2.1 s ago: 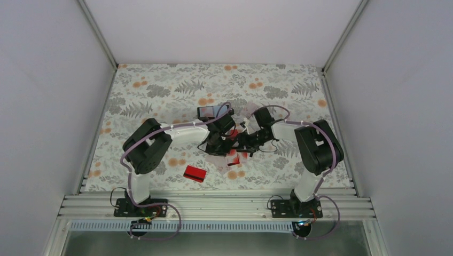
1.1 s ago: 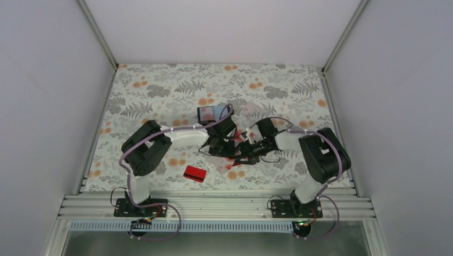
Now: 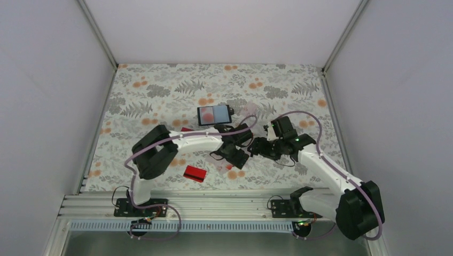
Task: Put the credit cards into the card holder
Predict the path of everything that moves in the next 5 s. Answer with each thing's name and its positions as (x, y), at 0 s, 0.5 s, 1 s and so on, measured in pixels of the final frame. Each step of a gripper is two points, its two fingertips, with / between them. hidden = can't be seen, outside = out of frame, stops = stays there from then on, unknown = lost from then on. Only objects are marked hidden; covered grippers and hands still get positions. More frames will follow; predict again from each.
robot's left gripper: (225, 154)/(242, 164) (226, 153)/(242, 165) (226, 150)/(242, 163) (224, 153)/(237, 164) (226, 154)/(235, 162) (227, 157)/(241, 168) (227, 158)/(240, 168) (228, 160)/(238, 168) (229, 160)/(238, 167) (230, 163)/(240, 170) (234, 159)/(243, 166)

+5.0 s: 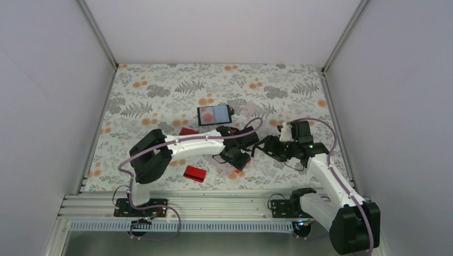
white card with red circles: (240, 162) (241, 156) (242, 153) (243, 152) (244, 151) (245, 148) (245, 136) (241, 118) (234, 108) (230, 106) (229, 106)
robot's left gripper: (233, 159)/(243, 166) (239, 150)/(249, 156) (241, 148)/(251, 154) (242, 147)/(252, 153) (242, 145)/(255, 153) (237, 139)/(257, 149) (216, 105)/(232, 108) (211, 105)/(217, 104) (220, 104)/(222, 104) (227, 105)/(228, 104) (229, 106)/(230, 105)
robot's right gripper: (256, 145)/(265, 151) (249, 147)/(256, 153) (247, 148)/(251, 153) (247, 149)/(247, 149) (247, 146)/(247, 147) (247, 144)/(247, 144) (246, 132)/(246, 132) (239, 115)/(239, 116) (232, 106)/(232, 106) (227, 104)/(227, 104) (227, 105)/(227, 105)

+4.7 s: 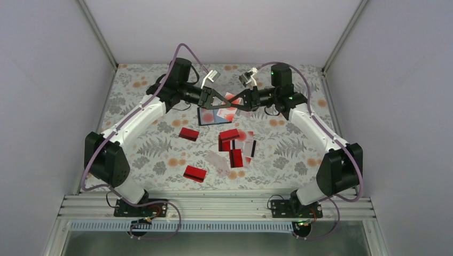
white card with red circles: (229, 106) (229, 106) (229, 106) (226, 105) (210, 101) (206, 107) (207, 111) stops
robot's left gripper: (229, 105)/(230, 105) (227, 107)/(228, 106) (227, 108)/(227, 108) (224, 107)/(225, 107) (211, 103)/(211, 103) (206, 107)/(206, 107) (206, 114)/(207, 114) (209, 116)/(209, 116) (211, 116)/(211, 116) (211, 114)/(211, 114) (211, 112)/(211, 112)
robot's right gripper: (227, 104)/(227, 105) (227, 105)/(227, 105) (227, 104)/(226, 105) (224, 101)/(226, 106) (225, 100)/(236, 107) (226, 103)/(236, 108) (223, 109)/(230, 114) (222, 114)/(228, 118) stops

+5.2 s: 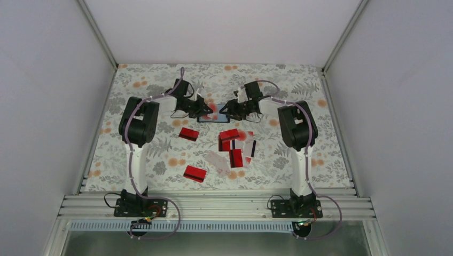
white card with red circles: (210, 110) (212, 111) (214, 112) (214, 112) (215, 112) (217, 112) stops
robot's left gripper: (213, 112)/(213, 112) (215, 115)/(218, 112) (210, 113)/(224, 107) (205, 111)/(221, 108) (209, 111)/(220, 109) (210, 112)/(222, 108) (214, 113)/(226, 108) (210, 112)/(227, 108) (199, 109)/(215, 108) (198, 109)/(206, 110) (207, 112)/(211, 112)

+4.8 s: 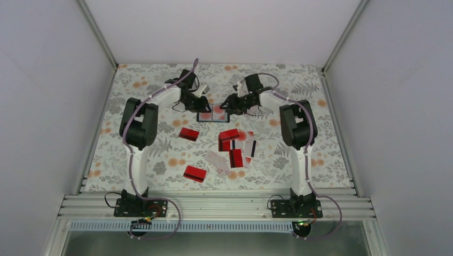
white card with red circles: (219, 112) (219, 112) (220, 111) (220, 111) (219, 112) (212, 115) (210, 115) (210, 114) hidden (210, 114) (210, 114)
robot's left gripper: (206, 111)/(210, 111) (212, 114)/(213, 114) (214, 116)/(215, 116) (215, 116)/(215, 116) (217, 117)/(217, 117) (213, 115)/(213, 115) (200, 113)/(203, 113) (182, 101)/(201, 104) (203, 114)/(219, 122) (210, 142)/(231, 145) (202, 166)/(225, 164)
robot's right gripper: (221, 108)/(226, 111) (220, 110)/(226, 113) (222, 109)/(227, 113) (221, 109)/(226, 113) (218, 108)/(222, 112) (215, 109)/(218, 113) (206, 111)/(210, 114) (217, 105)/(224, 107) (239, 127)/(254, 129) (245, 137)/(262, 140) (240, 152)/(257, 155)

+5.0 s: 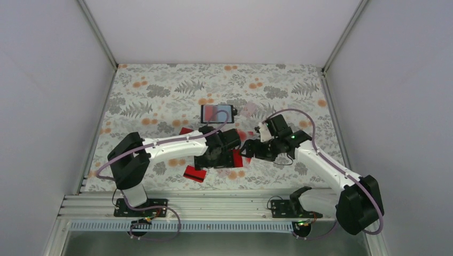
robot's left gripper: (202, 167)/(225, 165) (206, 169)/(224, 165) (214, 165)/(234, 162) (212, 166)/(230, 163) (211, 166)/(229, 163) (212, 168)/(228, 165) (214, 166)/(231, 163) (217, 165)/(234, 162) (212, 168)/(228, 165) (216, 160)/(232, 159) (205, 119)/(222, 119)
robot's right gripper: (239, 153)/(255, 156) (228, 160)/(244, 162) (243, 149)/(261, 154) (247, 149)/(265, 155) (247, 150)/(264, 155) (247, 150)/(264, 155) (246, 150)/(264, 154) (246, 150)/(264, 154) (246, 150)/(263, 154) (246, 149)/(263, 153) (236, 125)/(252, 130)

